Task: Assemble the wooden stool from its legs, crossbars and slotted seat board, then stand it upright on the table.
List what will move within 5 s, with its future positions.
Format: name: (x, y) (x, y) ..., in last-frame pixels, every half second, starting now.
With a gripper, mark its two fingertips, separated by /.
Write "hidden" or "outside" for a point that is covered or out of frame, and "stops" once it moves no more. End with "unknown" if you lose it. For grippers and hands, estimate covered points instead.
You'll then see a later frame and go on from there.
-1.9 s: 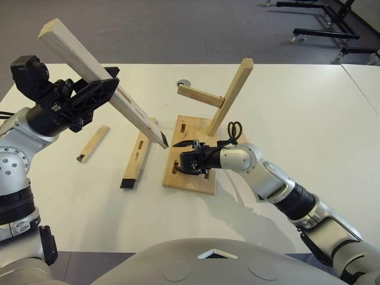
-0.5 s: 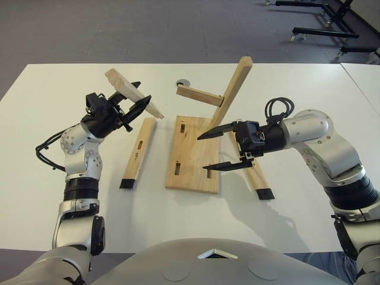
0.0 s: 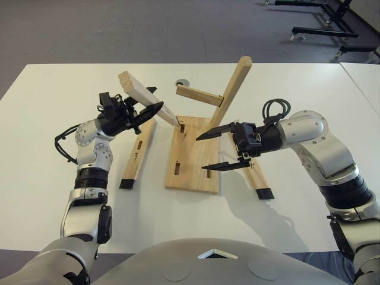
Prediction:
slotted wooden seat board: (194, 154) (194, 154) (194, 154) (194, 154) (198, 158) (204, 170) (202, 181) (195, 188) (192, 188) stops
wooden stool leg: (148, 99) (159, 108) (156, 110) (154, 111) (154, 115) (155, 123) (151, 127) (145, 127) (145, 124) (145, 120) (148, 121)
wooden stool leg: (230, 95) (230, 95) (230, 95) (230, 95) (233, 98) (235, 107) (230, 115) (225, 121) (221, 121) stops
short wooden crossbar: (199, 96) (199, 96) (199, 96) (199, 96) (202, 99) (203, 110) (197, 120) (190, 126) (187, 126) stops
left gripper: (164, 102)/(157, 87) (173, 111)/(167, 97) (171, 114)/(165, 99) (168, 117)/(163, 102) (168, 123)/(164, 107) (168, 132)/(167, 116) (163, 137)/(163, 121) (155, 136)/(157, 121) (155, 131)/(157, 118) (155, 125)/(156, 114) (159, 126)/(160, 115)
right gripper: (201, 167)/(196, 140) (205, 170)/(197, 141) (202, 171)/(195, 143) (200, 172)/(194, 144) (197, 175)/(190, 146) (196, 176)/(189, 145) (198, 140)/(198, 104) (207, 67)/(224, 49) (204, 59)/(225, 45) (200, 70)/(219, 56) (187, 59)/(210, 39)

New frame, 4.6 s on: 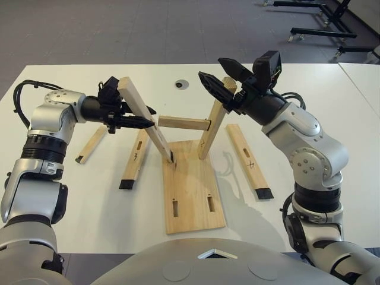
slotted wooden seat board: (192, 185) (190, 186) (188, 188) (188, 188) (188, 188) (187, 189) (185, 190) stops
wooden stool leg: (145, 119) (149, 121) (154, 122) (155, 124) (154, 124) (154, 124) (153, 125) stops
wooden stool leg: (218, 118) (220, 121) (223, 123) (224, 125) (224, 125) (223, 125) (221, 127) (220, 128) stops
short wooden crossbar: (184, 123) (186, 126) (187, 129) (187, 130) (186, 131) (186, 131) (185, 134) (184, 136) stops
left gripper: (155, 123)/(156, 113) (159, 127)/(161, 116) (164, 131)/(167, 119) (165, 133)/(168, 120) (165, 134)/(167, 121) (164, 134)/(166, 122) (163, 135)/(166, 123) stops
right gripper: (199, 72)/(218, 59) (185, 56)/(207, 34) (170, 40)/(196, 10) (161, 81)/(176, 48) (165, 129)/(170, 101) (167, 122)/(174, 95) (166, 119)/(172, 92) (207, 113)/(217, 92) (263, 94)/(280, 80) (249, 103)/(260, 87) (234, 111)/(241, 95)

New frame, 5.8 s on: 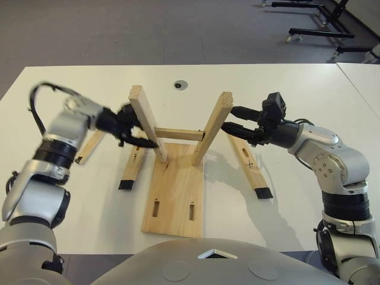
slotted wooden seat board: (176, 189) (173, 187) (174, 188) (176, 189) (176, 189) (176, 189) (176, 183) (175, 168) (184, 160) stops
wooden stool leg: (148, 123) (146, 121) (147, 121) (148, 122) (148, 123) (148, 123) (150, 117) (155, 102) (154, 99) stops
wooden stool leg: (213, 128) (211, 127) (213, 128) (215, 129) (217, 129) (217, 129) (217, 124) (216, 110) (214, 100) stops
short wooden crossbar: (179, 134) (178, 132) (179, 133) (181, 134) (182, 135) (182, 135) (182, 129) (184, 114) (183, 107) stops
left gripper: (159, 146)/(156, 131) (154, 140)/(148, 120) (157, 102)/(146, 85) (159, 64)/(143, 50) (131, 45)/(116, 38) (106, 91)/(103, 87) (144, 144)/(144, 132) (160, 125)/(155, 115) (143, 124)/(135, 115) (108, 132)/(93, 126) (94, 141)/(77, 139)
right gripper: (221, 126)/(230, 110) (243, 110)/(252, 96) (221, 100)/(230, 82) (199, 91)/(208, 68) (219, 70)/(230, 54) (232, 103)/(244, 95) (178, 175)/(185, 162) (181, 148)/(191, 138) (198, 136)/(205, 125) (216, 120)/(220, 111) (223, 112)/(225, 103)

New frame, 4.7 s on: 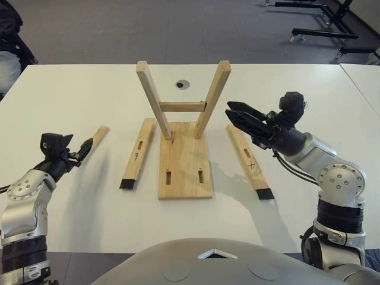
short wooden crossbar: (93, 144) (96, 143) (98, 143) (101, 102) (142, 63) (182, 62) (200, 75) (216, 72) (249, 48) (252, 84) (197, 51)
left gripper: (92, 138)/(73, 135) (95, 144)/(80, 141) (98, 149)/(88, 148) (104, 115)/(96, 116) (136, 96)/(128, 99) (164, 105)/(165, 107) (176, 114)/(184, 117) (175, 112)/(178, 116) (151, 94)/(143, 92) (142, 105)/(136, 102) (168, 97)/(156, 85)
right gripper: (226, 111)/(227, 103) (222, 112)/(224, 103) (218, 113)/(221, 104) (229, 96)/(229, 86) (231, 73)/(221, 56) (230, 63)/(215, 36) (225, 55)/(206, 26) (233, 38)/(217, 21) (280, 15)/(272, 13) (248, 63)/(250, 54) (191, 18)/(198, 12)

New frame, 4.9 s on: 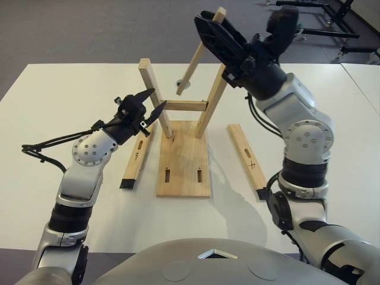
short wooden crossbar: (201, 51) (184, 49) (174, 58) (182, 81) (189, 104) (197, 111) (206, 96) (229, 107) (252, 124) (260, 135) (261, 131)
left gripper: (166, 101)/(154, 89) (175, 83)/(163, 69) (176, 65)/(166, 61) (186, 93)/(180, 89) (197, 122)/(194, 117) (201, 137)/(198, 131) (196, 131)/(189, 122) (140, 110)/(129, 106) (81, 91)/(68, 91) (66, 90)/(53, 91) (67, 83)/(54, 83)
right gripper: (195, 18)/(202, 12) (174, 19)/(184, 13) (167, 30)/(177, 23) (173, 60)/(178, 49) (178, 90)/(180, 75) (187, 99)/(186, 85) (199, 78)/(200, 71) (224, 89)/(228, 84) (248, 107)/(256, 104) (257, 119)/(266, 117) (260, 115)/(269, 114)

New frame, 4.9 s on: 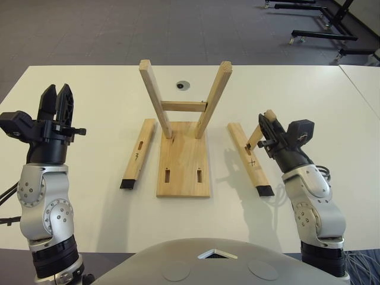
short wooden crossbar: (261, 130) (261, 134) (254, 132) (253, 132) (254, 132) (255, 131) (254, 132) (254, 132) (253, 133) (250, 133) (250, 134)
left gripper: (66, 84)/(53, 84) (69, 80)/(56, 80) (75, 81)/(62, 81) (77, 80)/(64, 80) (79, 77)/(66, 76) (78, 76)/(65, 76) (77, 81)/(64, 81) (76, 86)/(64, 87) (74, 94)/(62, 95) (70, 110)/(57, 112) (81, 106)/(68, 107)
right gripper: (259, 114)/(269, 113) (261, 118)/(271, 118) (254, 116)/(264, 116) (251, 117)/(262, 117) (252, 117)/(262, 118) (244, 122)/(262, 121) (252, 101)/(270, 101) (259, 81)/(279, 80) (268, 79)/(287, 78) (272, 145)/(287, 140) (245, 166)/(261, 158)

